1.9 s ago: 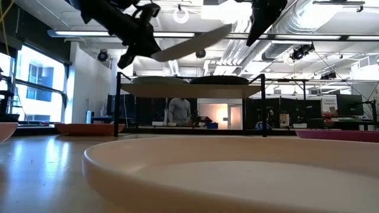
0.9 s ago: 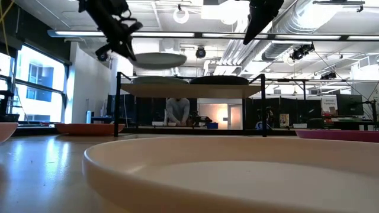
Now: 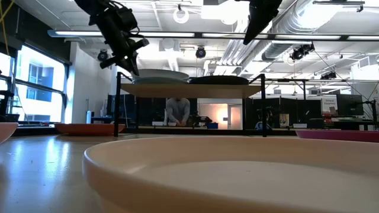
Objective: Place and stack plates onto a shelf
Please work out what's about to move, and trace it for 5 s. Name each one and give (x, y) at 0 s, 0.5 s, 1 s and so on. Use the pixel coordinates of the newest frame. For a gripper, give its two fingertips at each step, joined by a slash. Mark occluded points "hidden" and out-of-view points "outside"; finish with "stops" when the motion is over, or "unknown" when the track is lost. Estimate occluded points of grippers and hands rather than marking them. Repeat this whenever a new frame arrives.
magenta plate: (346, 137) (346, 137) (346, 137) (346, 137) (346, 137) (346, 137) (346, 137) (346, 137) (345, 132) (342, 131) (340, 123)
robot's left gripper: (137, 77)/(138, 77) (138, 77)/(141, 75) (134, 79)/(138, 77) (140, 73)/(143, 71) (135, 67)/(138, 65) (140, 56)/(142, 54) (141, 55)/(144, 53) (142, 55)/(144, 53) (142, 55)/(144, 53) (141, 55)/(144, 53) (136, 65)/(139, 63)
robot's right gripper: (245, 44)/(245, 44) (245, 44)/(245, 44) (250, 46)/(250, 46) (251, 46)/(251, 47) (276, 53)/(275, 55) (306, 85)/(305, 88) (309, 106)/(316, 111) (316, 129)/(325, 131) (317, 149)/(326, 148) (333, 148)/(334, 148) (327, 112)/(327, 112)

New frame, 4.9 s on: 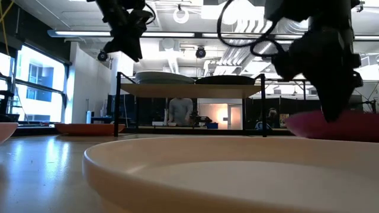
magenta plate: (341, 127) (338, 106) (325, 83) (298, 44) (261, 18) (245, 27) (229, 48) (225, 65) (225, 73) (225, 76) (226, 77)
robot's left gripper: (138, 62)/(141, 60) (134, 69)/(137, 67) (134, 68)/(137, 66) (134, 68)/(137, 66) (135, 68)/(137, 66) (135, 68)/(138, 66) (135, 68)/(138, 66) (135, 68)/(138, 66) (135, 68)/(138, 66) (135, 68)/(138, 66) (130, 69)/(133, 67)
robot's right gripper: (331, 122)/(331, 122) (322, 80)/(322, 80) (309, 46)/(309, 46) outside outside (242, 3)/(242, 3) (226, 33)/(226, 33) (226, 58)/(226, 58) (225, 68)/(225, 68) (225, 73)/(225, 73) (224, 67)/(224, 68)

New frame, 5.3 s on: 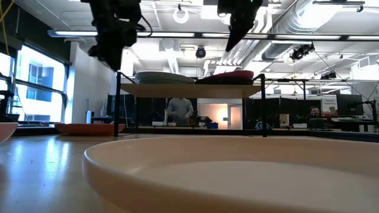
orange plate: (89, 129) (89, 129) (89, 129) (89, 129) (89, 129) (89, 129) (89, 129) (86, 129) (82, 127) (74, 121) (67, 122)
robot's left gripper: (116, 72)/(119, 71) (85, 93)/(87, 92) (77, 97)/(79, 97) (70, 93)/(74, 93) (65, 106)/(69, 106) (74, 117)/(77, 118) (72, 124)/(75, 124) (72, 124)/(75, 124) (73, 124)/(75, 124) (66, 132)/(68, 133) (67, 131)/(68, 132)
robot's right gripper: (228, 50)/(227, 51) (243, 45)/(242, 47) (242, 44)/(241, 46) (242, 44)/(241, 46) (241, 43)/(240, 45) (236, 41)/(236, 43) stops

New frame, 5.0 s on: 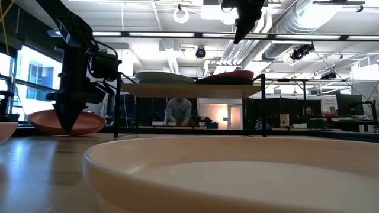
orange plate: (67, 122) (54, 121) (56, 112) (69, 90) (93, 63) (126, 49) (152, 52) (162, 58) (165, 62) (163, 66) (163, 72)
robot's left gripper: (67, 131)/(68, 132) (64, 128)/(64, 128) (75, 104)/(75, 104) (85, 79)/(85, 79) (104, 46)/(104, 46) (136, 31)/(136, 31) (155, 43)/(155, 43) (163, 49)/(163, 49) (157, 51)/(157, 51) (157, 60)/(157, 60) (157, 60)/(157, 60)
robot's right gripper: (236, 41)/(236, 43) (236, 41)/(236, 43) (236, 41)/(236, 43) (236, 41)/(236, 43) (236, 41)/(236, 43) (236, 41)/(236, 43) (241, 42)/(240, 44) (244, 42)/(244, 45) stops

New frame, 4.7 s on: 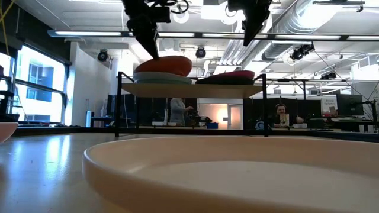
light pink plate: (1, 132) (1, 132) (1, 132) (1, 132) (1, 132) (1, 132) (1, 132) (1, 129) (1, 125) (1, 121) (5, 106)
robot's left gripper: (157, 60)/(157, 60) (157, 60)/(157, 59) (149, 37)/(150, 35) (122, 32)/(122, 29) (92, 42)/(91, 38) (55, 52)/(52, 48) (13, 74)/(5, 68) outside outside outside outside
robot's right gripper: (246, 42)/(246, 45) (247, 42)/(246, 45) (252, 34)/(251, 38) (268, 41)/(266, 48) (267, 52)/(268, 60) (280, 41)/(282, 50) (295, 32)/(298, 43) (293, 33)/(295, 44) (289, 35)/(291, 45) stops

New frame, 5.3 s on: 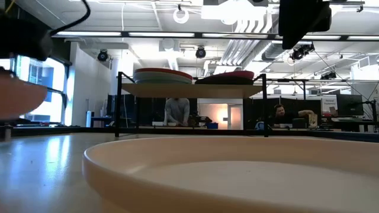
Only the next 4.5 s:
light pink plate: (7, 96) (67, 67) (128, 37) (154, 35) (159, 51) (163, 67) (163, 72) stops
robot's left gripper: outside (65, 52)/(65, 52) (125, 35)/(125, 35) (132, 39)/(132, 39) (144, 59)/(144, 59) (142, 70)/(142, 70) (143, 73)/(143, 73) (139, 74)/(142, 73) (142, 69)/(146, 67) (144, 58)/(148, 55)
robot's right gripper: (283, 37)/(286, 47) (274, 41)/(277, 50) (243, 62)/(247, 67) (231, 77)/(235, 80) (231, 80)/(234, 83) (231, 81)/(234, 83) (231, 81)/(234, 83) (231, 81)/(234, 83) (240, 83)/(243, 85) (263, 83)/(265, 84)

